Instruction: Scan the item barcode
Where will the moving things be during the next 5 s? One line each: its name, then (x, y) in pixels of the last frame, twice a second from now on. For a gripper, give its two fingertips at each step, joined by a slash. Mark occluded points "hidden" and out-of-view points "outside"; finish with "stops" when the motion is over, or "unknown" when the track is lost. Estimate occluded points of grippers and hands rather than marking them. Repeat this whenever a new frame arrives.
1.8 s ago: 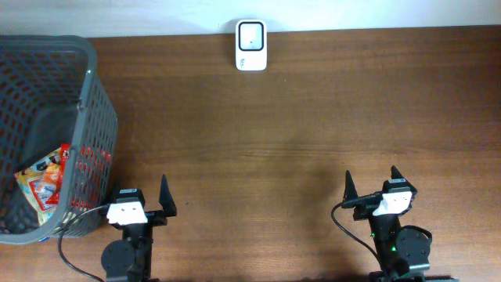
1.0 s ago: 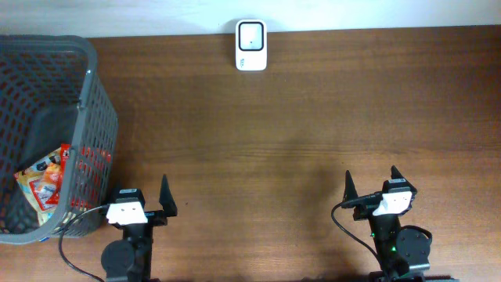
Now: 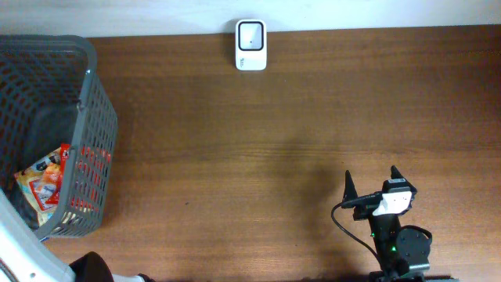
red Hacks candy bag: (79, 174) (79, 174) (36, 110) (46, 67) (266, 110) (272, 115) (278, 119) stops
orange tissue pack: (52, 176) (52, 176) (52, 176) (52, 176) (52, 176) (52, 176) (52, 176) (52, 177) (52, 178) (69, 47) (262, 102)
robot's left gripper: outside (30, 172)/(67, 147) (81, 174)/(81, 174) (3, 18)/(3, 18) (268, 94)/(268, 94) (139, 22)/(189, 24) outside/(21, 118) (33, 188)/(50, 168) (45, 187)/(62, 176) outside (257, 92)/(258, 92)

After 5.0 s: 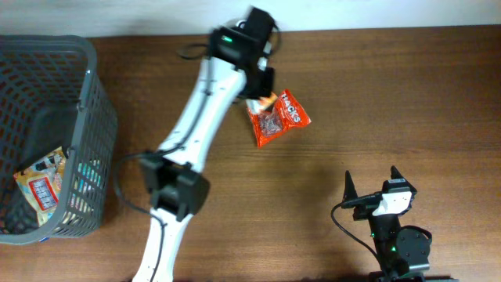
orange tissue pack: (262, 102) (297, 128) (309, 136) stops
teal tissue pack: (86, 177) (86, 177) (86, 177) (86, 177) (86, 177) (86, 177) (72, 151) (162, 85) (269, 106) (287, 141) (285, 143)
robot's left gripper: (257, 92)/(258, 92) (300, 114)/(319, 117) (54, 44)/(113, 25) (4, 144)/(37, 111) (7, 146)/(40, 113) (27, 165)/(59, 133) (88, 179)/(89, 178) (82, 53)/(82, 53) (300, 126)/(301, 126) (258, 92)/(291, 97) outside/(22, 74)

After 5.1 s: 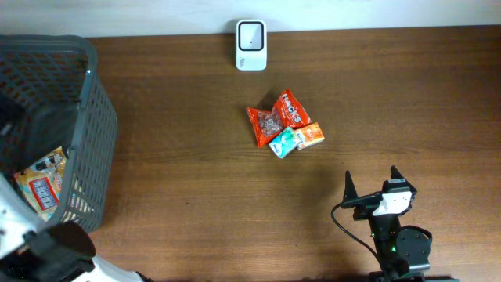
red Hacks candy bag: (278, 119) (278, 119) (278, 119) (278, 119) (279, 119) (280, 118) (280, 118) (280, 118) (280, 118) (280, 119) (315, 93)
yellow snack bag: (52, 190) (81, 137) (110, 84) (145, 77) (185, 100) (225, 123) stops
robot's left gripper: outside/(15, 116) (48, 199)/(74, 173) (18, 86)/(18, 86) (252, 84)/(252, 84) (230, 93)/(269, 102) (133, 95)/(185, 87) (79, 100)/(122, 74) (74, 102)/(117, 75) stops
robot's right gripper: (350, 172)/(391, 168) (350, 172)/(391, 168) (350, 172)/(391, 168) (350, 172)/(391, 168) (350, 172)/(391, 168) (350, 172)/(391, 168) (350, 172)/(391, 168) (332, 186)/(370, 158) (303, 93)/(333, 90) (290, 105)/(311, 99) (321, 81)/(321, 81)

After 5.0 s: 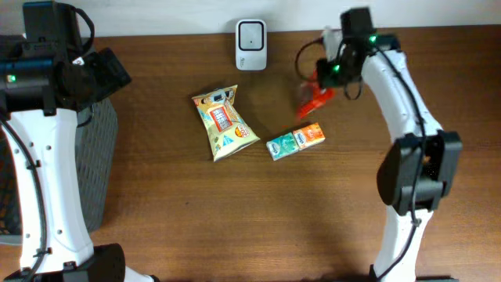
red Hacks candy bag: (315, 93) (364, 99) (362, 102) (329, 83) (262, 95) (285, 93) (280, 93) (291, 98) (309, 95) hidden (303, 110)
robot's right gripper: (321, 81)/(321, 81) (324, 69)/(334, 68) (339, 92)/(363, 92) (319, 68)/(320, 69) (260, 80)/(261, 81) (330, 82)/(347, 92) (306, 96)/(306, 96) (312, 91)/(332, 89) (303, 96)/(304, 96) (373, 71)/(374, 70) (262, 106)/(291, 93)

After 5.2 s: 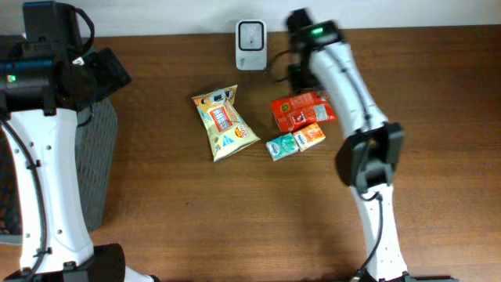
red Hacks candy bag: (303, 110) (275, 109) (275, 109) (275, 109) (275, 109) (275, 109) (275, 107) stops
yellow snack bag: (225, 123) (226, 121) (233, 113) (254, 101) (228, 121) (205, 138) (205, 138) (221, 127) (238, 114) (227, 120) (222, 123)
robot's left gripper: (74, 102)/(117, 75) (74, 102)/(117, 75) (74, 102)/(117, 75) (74, 102)/(117, 75) (74, 102)/(117, 75) (82, 99)/(123, 72) (198, 116)/(227, 120) (227, 132)/(227, 132) (259, 105)/(259, 105) (194, 86)/(200, 85) (215, 109)/(215, 109)
robot's right gripper: (299, 91)/(313, 88) (299, 92)/(304, 93) (227, 125)/(242, 119) (259, 93)/(259, 92) (203, 132)/(231, 112) (315, 81)/(347, 93) (370, 75)/(398, 94) stops

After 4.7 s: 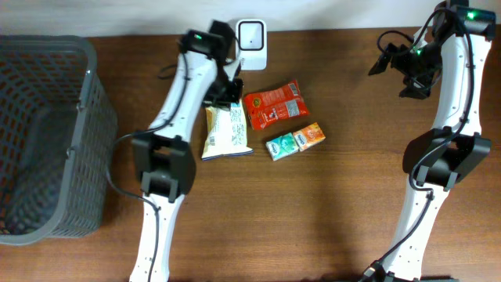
yellow snack bag: (226, 123) (218, 123) (218, 124) (218, 126) (215, 127) (212, 124) stops
robot's left gripper: (229, 106)/(229, 106) (215, 83)/(215, 83) (213, 89)/(213, 89) (223, 126)/(223, 126) (216, 130)/(224, 131) (185, 52)/(231, 53) (126, 91)/(174, 82) stops
robot's right gripper: (370, 75)/(398, 94) (370, 75)/(398, 94) (370, 75)/(398, 94) (370, 75)/(398, 94) (370, 75)/(398, 94) (370, 75)/(398, 94) (370, 75)/(398, 94) (346, 66)/(372, 81) (285, 99)/(286, 99) (281, 85)/(308, 77) (258, 131)/(280, 109)

